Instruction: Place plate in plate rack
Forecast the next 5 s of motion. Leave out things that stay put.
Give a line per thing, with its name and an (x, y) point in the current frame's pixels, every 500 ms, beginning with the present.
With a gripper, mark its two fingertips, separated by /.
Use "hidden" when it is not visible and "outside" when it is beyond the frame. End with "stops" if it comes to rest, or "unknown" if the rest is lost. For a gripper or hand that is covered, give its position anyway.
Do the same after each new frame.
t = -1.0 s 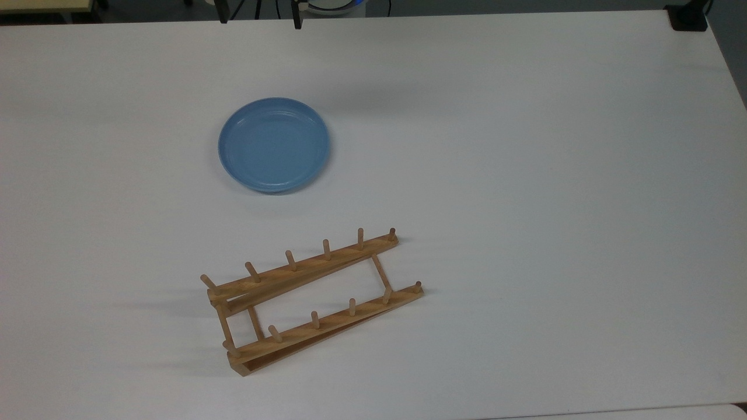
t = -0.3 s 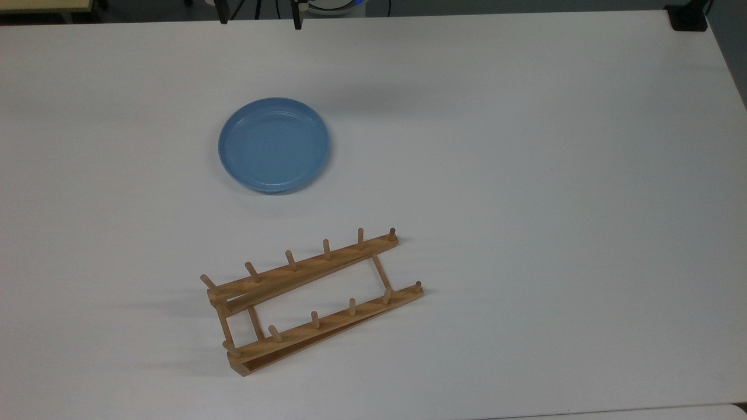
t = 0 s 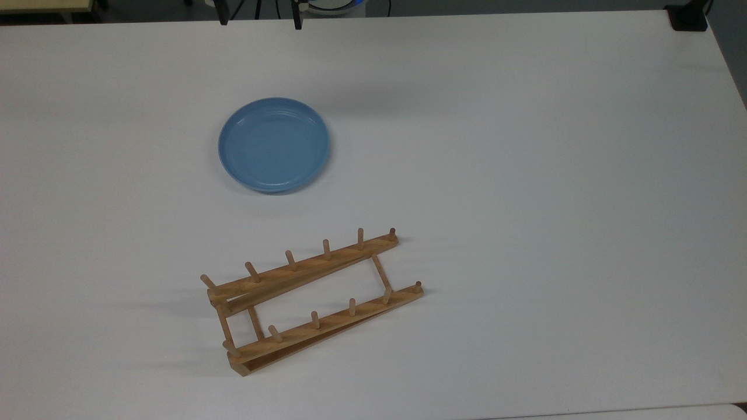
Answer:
blue plate: (274, 146) (274, 146) (274, 146) (274, 146) (274, 146) (270, 148) (267, 174) (253, 165) (270, 143) (346, 168) (388, 210)
gripper: (228, 22)/(295, 26) (192, 27)/(257, 25) (170, 74)/(227, 70) (189, 134)/(242, 134) (203, 159)/(248, 162) (214, 170)/(236, 172) (212, 172)/(217, 172) (187, 150)/(190, 150) (200, 101)/(204, 101) (283, 102)/(286, 104) (346, 160)/(349, 162)

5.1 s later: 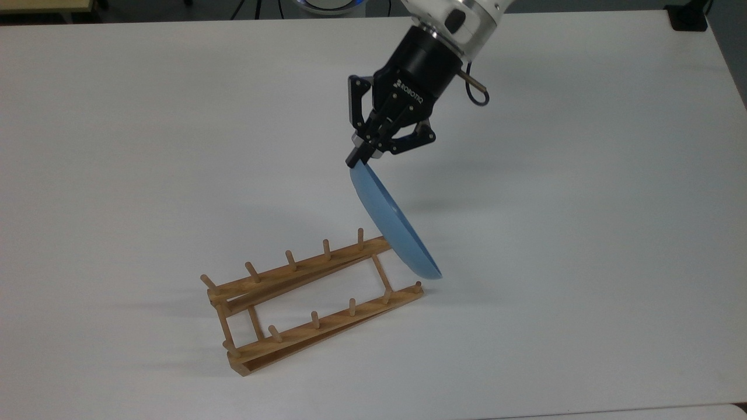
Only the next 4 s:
blue plate: (394, 219) (387, 245) (388, 254) (383, 248) stops
gripper: (349, 166)/(352, 168) (348, 194)/(351, 196) (352, 204)/(354, 206) (346, 200)/(365, 216) (338, 166)/(390, 207) (357, 86)/(412, 123) (270, 7)/(327, 34) (226, 0)/(295, 1) outside

